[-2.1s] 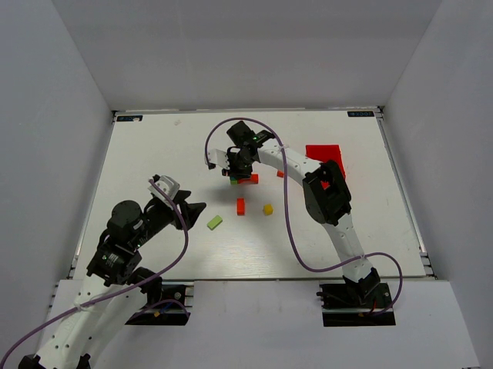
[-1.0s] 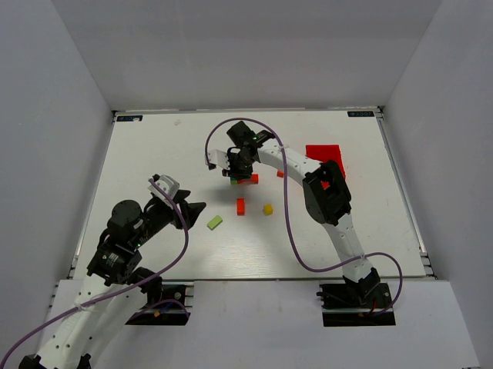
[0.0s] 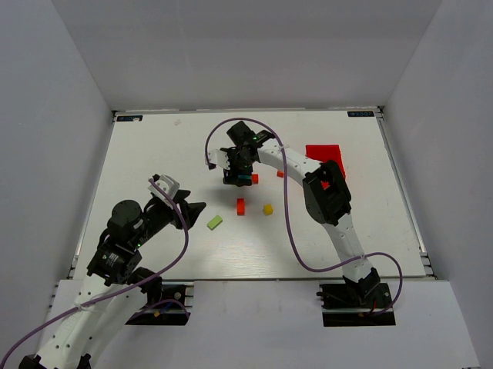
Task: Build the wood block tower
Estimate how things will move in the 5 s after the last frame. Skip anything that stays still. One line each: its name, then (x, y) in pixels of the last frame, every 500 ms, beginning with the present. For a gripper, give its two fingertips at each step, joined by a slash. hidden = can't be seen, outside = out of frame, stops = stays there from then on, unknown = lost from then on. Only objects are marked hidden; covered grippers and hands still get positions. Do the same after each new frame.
robot's left gripper: (191, 191)/(205, 202) (189, 190)/(206, 203) (205, 199)/(205, 199) (195, 206)/(216, 215) (188, 198)/(210, 206) stops
robot's right gripper: (238, 186)/(236, 167) (247, 179)/(246, 155) (270, 184)/(272, 181) (264, 202)/(273, 194) (250, 207)/(253, 203) (233, 214)/(247, 204) (233, 212)/(243, 206) (239, 209)/(248, 200) (240, 207)/(247, 198) (239, 210)/(245, 200) (239, 209)/(241, 204)

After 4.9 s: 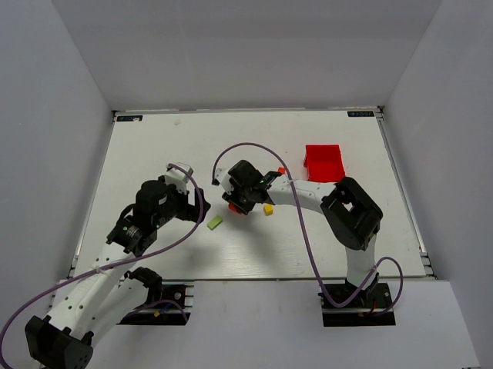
red rectangular block: (236, 208) (242, 182) (237, 164) (240, 169) (242, 170) (244, 171) stops
robot's right gripper: (238, 210)/(241, 205) (242, 182)/(244, 176) (244, 167)/(244, 161) (246, 171)/(245, 166) (247, 172)/(247, 167) stops

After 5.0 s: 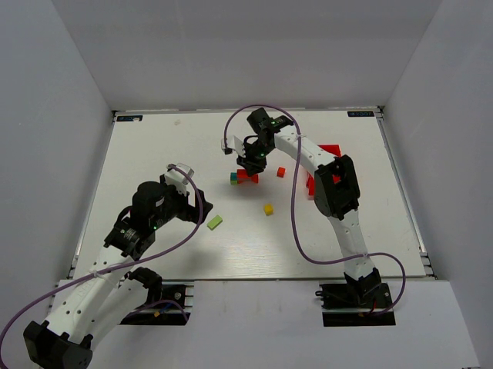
robot's left gripper: (190, 193)/(211, 204) (190, 193)/(211, 204) (190, 193)/(211, 204) (190, 194)/(211, 204) (190, 193)/(211, 204) (191, 194)/(212, 204) (203, 207)/(211, 211) (201, 203)/(214, 209) stops
robot's right gripper: (249, 175)/(248, 170) (249, 175)/(248, 170) (249, 175)/(248, 170) (249, 176)/(248, 168) (249, 182)/(248, 164) (274, 176)/(277, 154) (288, 181)/(291, 172) (281, 168)/(285, 158) (280, 173)/(284, 161) (280, 174)/(282, 168) (278, 177)/(279, 172)

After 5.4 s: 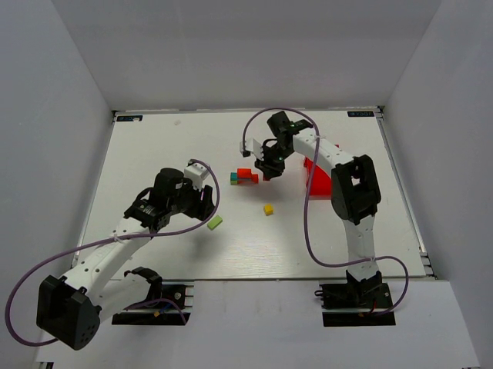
small red cube: (267, 177) (260, 173) (256, 175) stops
robot's right gripper: (266, 178)/(266, 173) (260, 174)/(259, 168) (258, 176)/(257, 170) (256, 177)/(256, 172) stops

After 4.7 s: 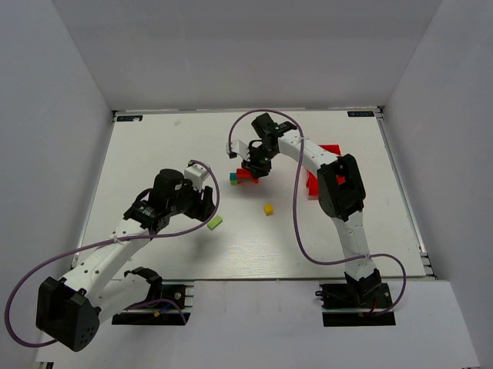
robot's left gripper: (203, 202)/(216, 209) (203, 202)/(216, 209) (203, 202)/(216, 209) (205, 203)/(215, 209) (211, 221)/(219, 226) (213, 213)/(221, 219) (211, 219)/(219, 224) (221, 207)/(226, 211) (245, 165)/(248, 171) (247, 164)/(247, 170) (248, 161)/(249, 167)
robot's right gripper: (254, 178)/(254, 172) (254, 179)/(254, 171) (254, 184)/(253, 165) (272, 187)/(272, 164) (274, 210)/(275, 203) (275, 213)/(275, 204) (274, 210)/(275, 201) (276, 205)/(276, 205) (280, 205)/(280, 205) stops

